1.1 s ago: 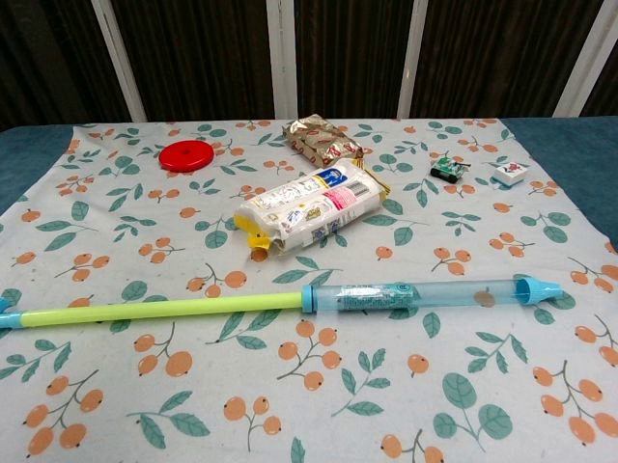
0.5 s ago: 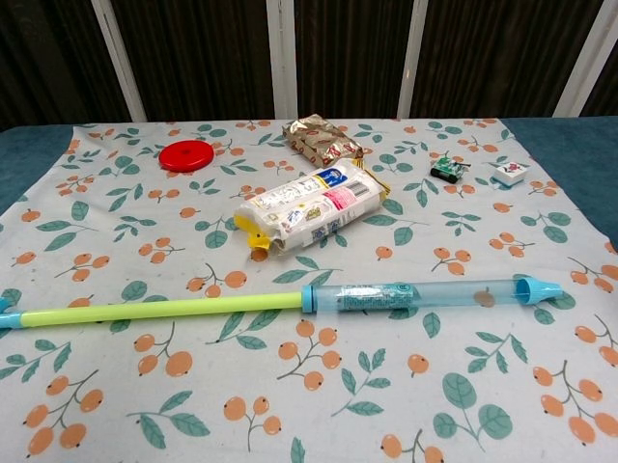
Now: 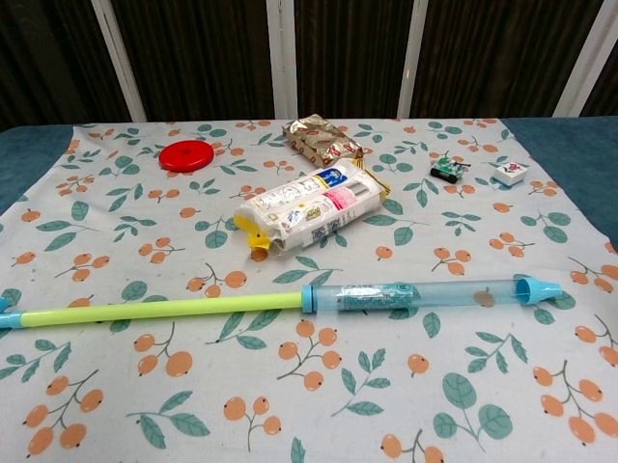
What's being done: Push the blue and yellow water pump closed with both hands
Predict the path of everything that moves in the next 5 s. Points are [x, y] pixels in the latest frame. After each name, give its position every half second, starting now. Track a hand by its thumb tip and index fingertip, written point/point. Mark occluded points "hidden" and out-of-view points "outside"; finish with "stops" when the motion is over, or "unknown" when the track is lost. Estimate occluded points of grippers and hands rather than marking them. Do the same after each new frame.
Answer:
blue and yellow water pump: [274, 301] [274, 301] [274, 301] [274, 301] [274, 302] [272, 303] [285, 307] [307, 312] [321, 305] [321, 301] [319, 299]
left robot hand: outside outside outside [8, 331]/[18, 303] [8, 331]/[23, 309] [8, 328]/[19, 310] [15, 322]/[29, 305] [31, 308]/[43, 292] [51, 295]/[62, 279] [51, 289]/[61, 273] [48, 286]/[58, 270]
right robot hand: outside outside outside outside outside outside outside [614, 309]/[567, 204] [577, 333]/[535, 258] [583, 324]/[546, 250] [605, 340]/[569, 270]

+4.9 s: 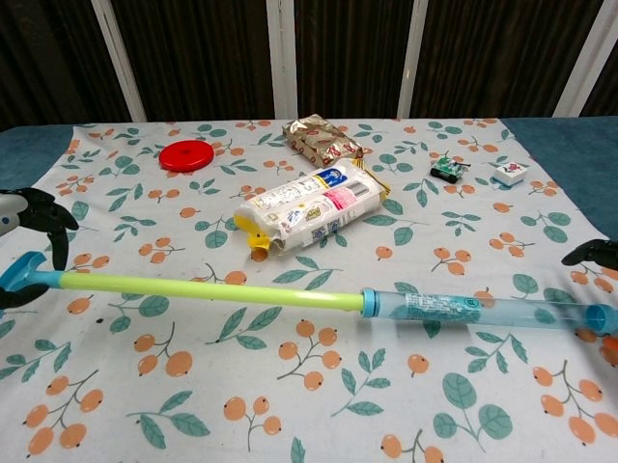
blue and yellow water pump: [320, 299] [317, 298] [315, 299] [316, 301] [315, 299] [304, 293] [291, 285] [307, 281] [324, 284] [335, 290] [334, 300]
left robot hand: [48, 287]/[59, 270] [46, 285]/[56, 269] [45, 286]/[55, 270] [44, 287]/[55, 272] [43, 286]/[54, 271] [49, 283]/[59, 268] [58, 279]/[70, 263] [106, 279]/[116, 264] [147, 286]/[155, 271] [168, 296]/[176, 280] [170, 310]/[179, 282]
right robot hand: [603, 340]/[563, 262] [613, 339]/[586, 290] [611, 341]/[590, 303] [610, 343]/[594, 311] [603, 339]/[592, 308] [578, 327]/[571, 297] [546, 313]/[539, 283] [526, 306]/[519, 275] [517, 304]/[509, 274] [512, 308]/[503, 277] [506, 310]/[497, 277]

